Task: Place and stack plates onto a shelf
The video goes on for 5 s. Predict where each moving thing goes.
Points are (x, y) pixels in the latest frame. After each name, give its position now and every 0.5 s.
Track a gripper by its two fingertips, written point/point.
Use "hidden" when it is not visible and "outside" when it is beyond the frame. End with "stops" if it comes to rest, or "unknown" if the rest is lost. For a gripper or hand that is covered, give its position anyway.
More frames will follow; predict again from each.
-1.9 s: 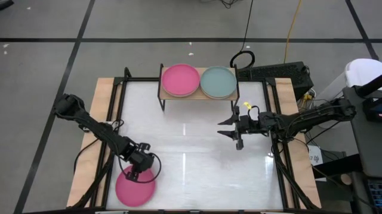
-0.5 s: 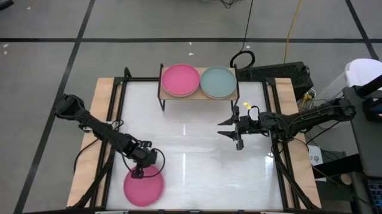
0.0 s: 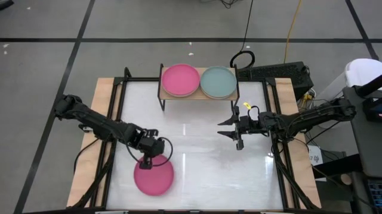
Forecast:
pink plate: (154, 175) (169, 144) (180, 80) (181, 77) (180, 76) (180, 77) stops
robot's left gripper: (157, 154)/(157, 154) (168, 122)/(168, 123) (165, 67)/(165, 68) (165, 66)/(165, 66) (163, 64)/(164, 64) (164, 65)/(165, 65) (165, 65)/(166, 66) (165, 63)/(167, 64) (163, 60)/(167, 64) (146, 66)/(148, 74) (145, 91)/(146, 99)
robot's right gripper: (217, 132)/(217, 125) (217, 131)/(217, 125) (217, 131)/(217, 125) (217, 127)/(217, 121) (217, 127)/(217, 120) (217, 127)/(217, 121) (217, 127)/(217, 120) (217, 127)/(217, 120) (217, 127)/(217, 121) (232, 123)/(233, 116) (244, 121)/(244, 114)

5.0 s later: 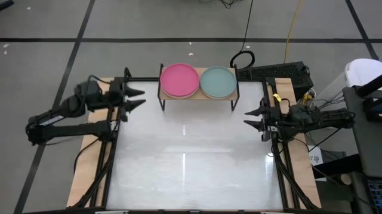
robot's left gripper: (145, 91)/(146, 99) (148, 105)/(148, 112) (148, 110)/(149, 117) (151, 112)/(151, 119) (151, 111)/(151, 118) (150, 110)/(150, 117) (150, 110)/(150, 117) (151, 113)/(152, 119) stops
robot's right gripper: (244, 121)/(244, 114) (241, 125)/(241, 119) (244, 124)/(244, 119) (241, 124)/(241, 119) (240, 125)/(240, 119) (240, 124)/(241, 118) (241, 125)/(241, 119) (240, 126)/(240, 121) (240, 127)/(240, 121) (242, 131)/(241, 127) (240, 130)/(240, 128)

